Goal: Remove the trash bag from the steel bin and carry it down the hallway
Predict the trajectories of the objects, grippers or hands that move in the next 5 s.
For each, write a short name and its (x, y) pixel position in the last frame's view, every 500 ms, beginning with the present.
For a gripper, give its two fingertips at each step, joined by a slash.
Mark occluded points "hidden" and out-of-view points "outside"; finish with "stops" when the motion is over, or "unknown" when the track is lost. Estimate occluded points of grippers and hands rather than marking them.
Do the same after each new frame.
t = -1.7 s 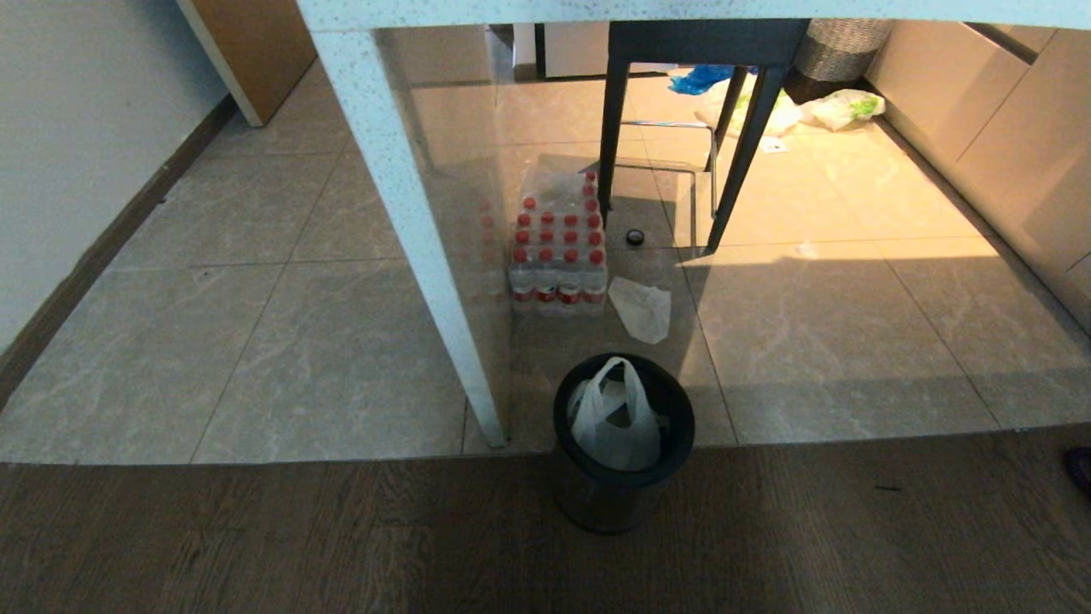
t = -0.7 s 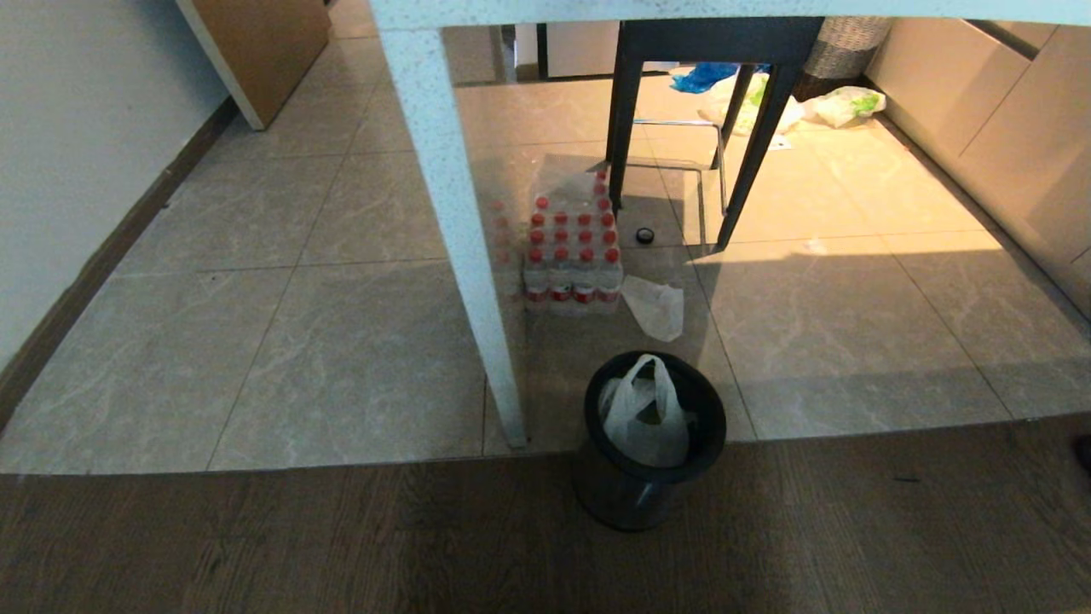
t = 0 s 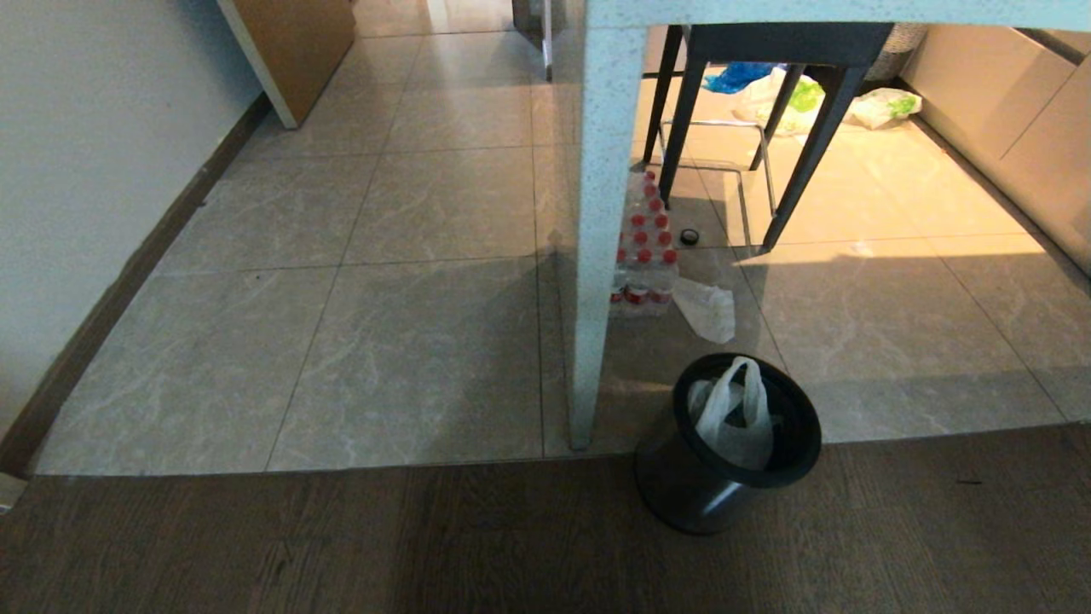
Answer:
steel bin outer sleeve with black rim: (726, 443) (733, 449) (740, 459) (753, 498) (752, 493) (742, 459) stops
white plastic trash bag with green print: (728, 432) (735, 437) (744, 447) (759, 488) (757, 483) (745, 447) stops
robot's right gripper: outside outside outside outside outside outside outside outside (1069, 474)/(1072, 474) (886, 474)/(938, 472) (826, 438)/(896, 442)

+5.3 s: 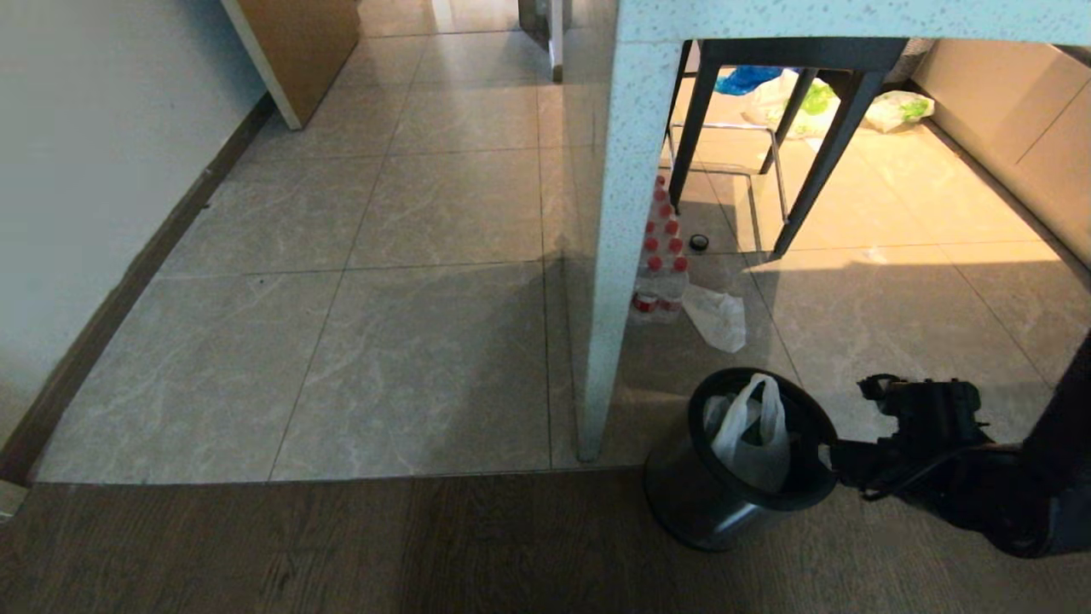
steel bin outer sleeve with black rim: (742, 459) (742, 459) (746, 457) (751, 456) (773, 445) (806, 432) (864, 403) (927, 369) (984, 382) (1025, 404) (1057, 419)
robot's right gripper: (820, 438)/(896, 445) (802, 427)/(878, 437) (820, 428)/(851, 432) (828, 426)/(845, 428) (857, 407)/(876, 409) (898, 397)/(919, 398) (933, 390)/(957, 391) (1082, 314)/outside outside outside outside

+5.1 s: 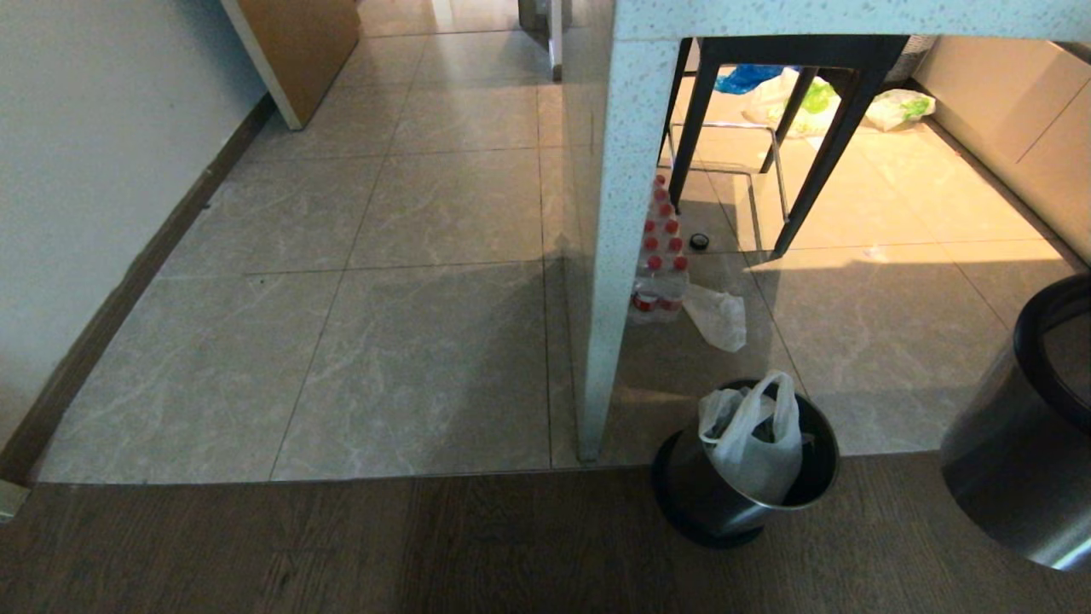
steel bin outer sleeve with black rim: (1065, 423) (1026, 393) (1001, 396) (970, 409) (946, 430) (937, 431) (927, 428) stops
robot's right gripper: outside outside outside (1070, 388)/outside (1040, 410)/(1060, 417) (1020, 414)/(1062, 430) (1041, 396)/outside (1089, 390)/outside (930, 366)/(932, 367) (823, 375)/(859, 373) (818, 407)/(876, 388)

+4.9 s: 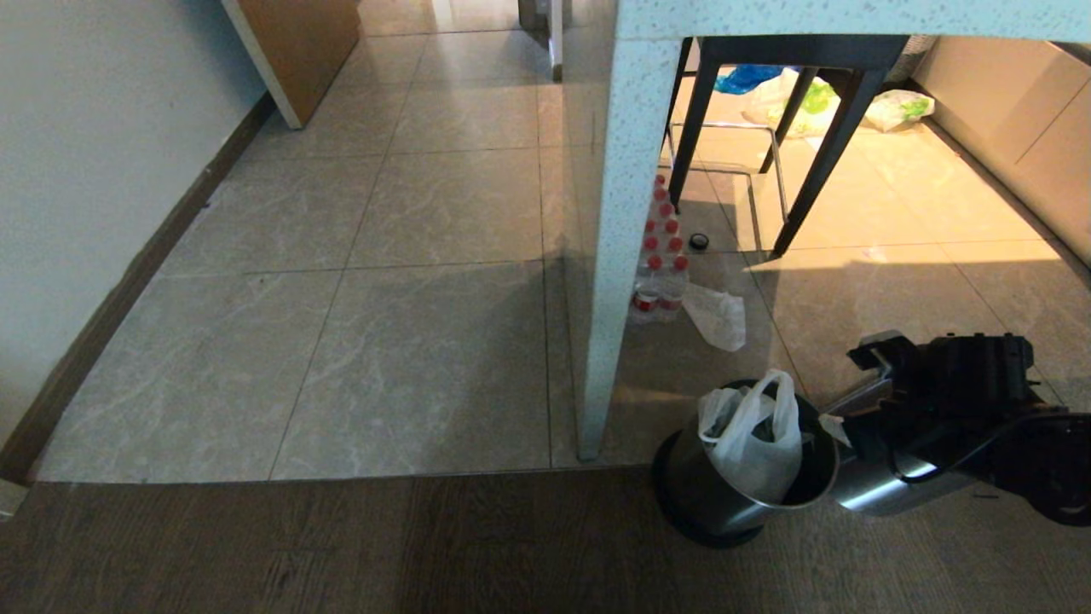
white plastic trash bag with green print: (753, 443) (753, 443) (751, 444) (750, 444) (758, 441) (778, 433) (805, 418) (854, 384) (911, 412) (955, 472) (982, 577)
robot's right gripper: (820, 405)/(877, 387) (784, 401)/(846, 378) (748, 368)/(810, 347) (758, 341)/(801, 332) (794, 332)/(795, 332) (863, 354)/(865, 355) (921, 310)/(924, 310) (1026, 230)/(1028, 231) outside outside outside

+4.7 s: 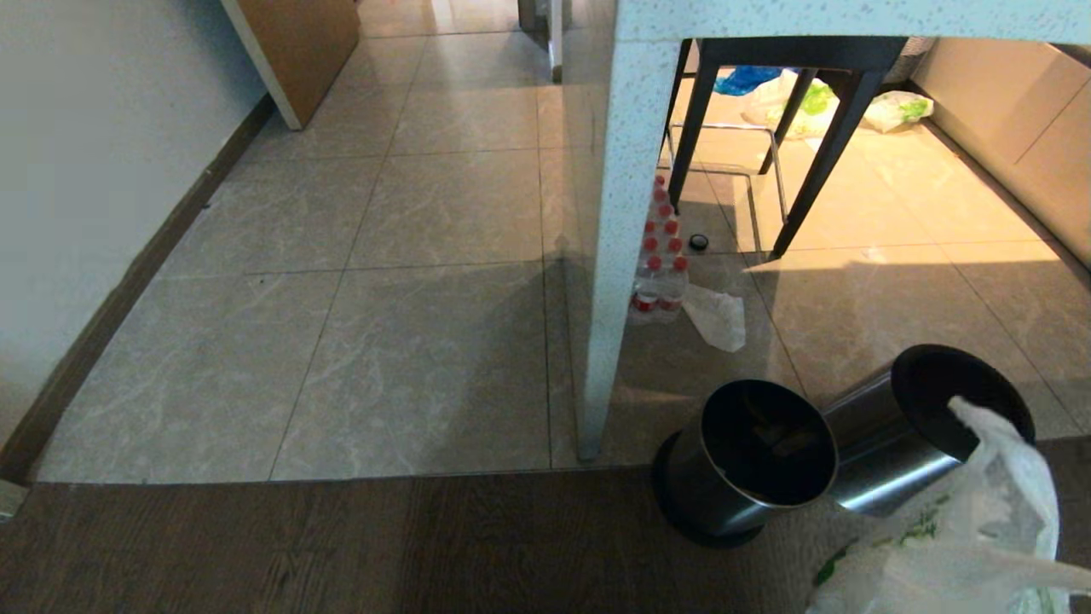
steel bin outer sleeve with black rim: (927, 428) (927, 428) (927, 428) (927, 428) (926, 430) (920, 436) (912, 445) (899, 464) (886, 488) (889, 494) (949, 530)
white plastic trash bag with green print: (956, 553) (1004, 597) (965, 581) (920, 560) (892, 543) (913, 541) (925, 550) (916, 578) (934, 568) (944, 570) (988, 580)

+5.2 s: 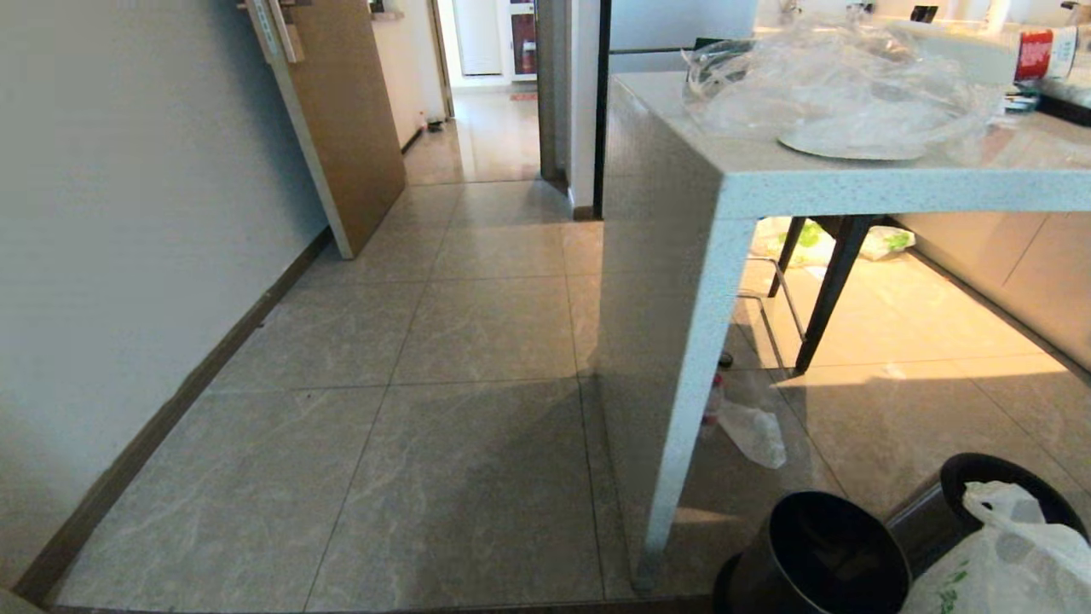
steel bin outer sleeve with black rim: (973, 544) (998, 545) (1012, 542) (1057, 538) (1084, 532) (1084, 532) (1085, 535) (1089, 562) (1089, 590) hidden hidden
white plastic trash bag with green print: (1006, 583) (1012, 581) (1023, 579) (921, 578) (927, 578) (940, 578) (924, 577) (950, 580) (964, 581) (1000, 585) (1035, 590)

